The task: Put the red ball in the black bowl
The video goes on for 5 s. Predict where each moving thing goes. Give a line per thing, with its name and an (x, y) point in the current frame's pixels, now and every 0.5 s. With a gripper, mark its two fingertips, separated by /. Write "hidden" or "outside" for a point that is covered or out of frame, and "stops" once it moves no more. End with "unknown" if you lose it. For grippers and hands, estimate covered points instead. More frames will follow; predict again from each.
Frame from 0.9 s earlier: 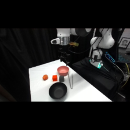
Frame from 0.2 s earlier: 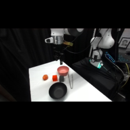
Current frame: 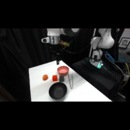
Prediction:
red-orange ball: (45, 77) (45, 77) (45, 77) (45, 77) (45, 77) (45, 77) (45, 77) (45, 77) (44, 75) (42, 69) (44, 69)
black robot gripper: (58, 64)/(54, 60) (50, 67)/(48, 62) (44, 70)/(44, 64) (43, 73)/(43, 68) (43, 76)/(43, 71) (44, 79)/(44, 74) (45, 79)/(44, 75) (45, 78)/(44, 75) (44, 76)/(44, 73) (42, 70)/(42, 67) (44, 71)/(44, 68)

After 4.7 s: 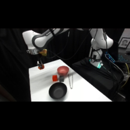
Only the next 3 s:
red-orange ball: (41, 67) (45, 70) (49, 73) (53, 77) (56, 83) (58, 87) (58, 88)
black robot gripper: (41, 68)/(41, 65) (46, 72)/(45, 69) (50, 75)/(49, 72) (54, 79)/(53, 75) (58, 84)/(55, 81) (60, 88)/(56, 84) (60, 90)/(56, 85)

